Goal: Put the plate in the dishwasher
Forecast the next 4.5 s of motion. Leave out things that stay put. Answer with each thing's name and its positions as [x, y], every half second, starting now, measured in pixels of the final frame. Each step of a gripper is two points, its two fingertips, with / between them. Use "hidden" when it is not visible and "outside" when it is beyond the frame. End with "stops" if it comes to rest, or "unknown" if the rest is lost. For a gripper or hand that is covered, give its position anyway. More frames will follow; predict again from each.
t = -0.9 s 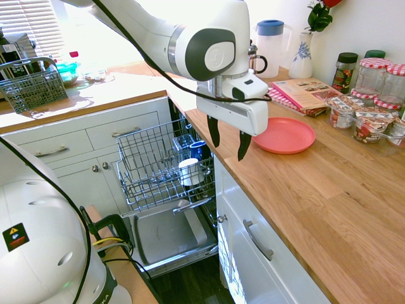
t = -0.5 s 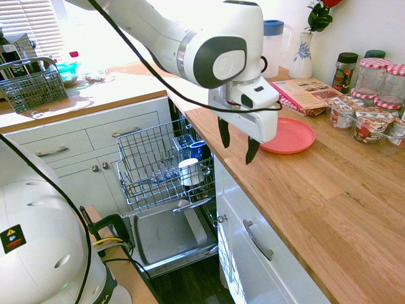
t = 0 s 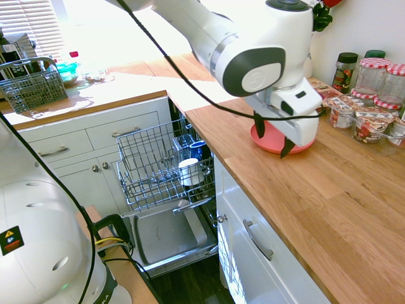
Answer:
red plate: [283, 136] [283, 136] [280, 133] [277, 131] [268, 132] [256, 97] [219, 64] [192, 79] [170, 112] [149, 144]
robot gripper: [261, 138]/[282, 158] [279, 133]/[299, 154] [281, 135]/[296, 151] [283, 140]/[289, 150] [283, 143]/[285, 148] [280, 98]/[281, 101] [239, 48]/[242, 52] [205, 60]/[208, 62] [175, 92]/[179, 92] [146, 124]/[149, 123]

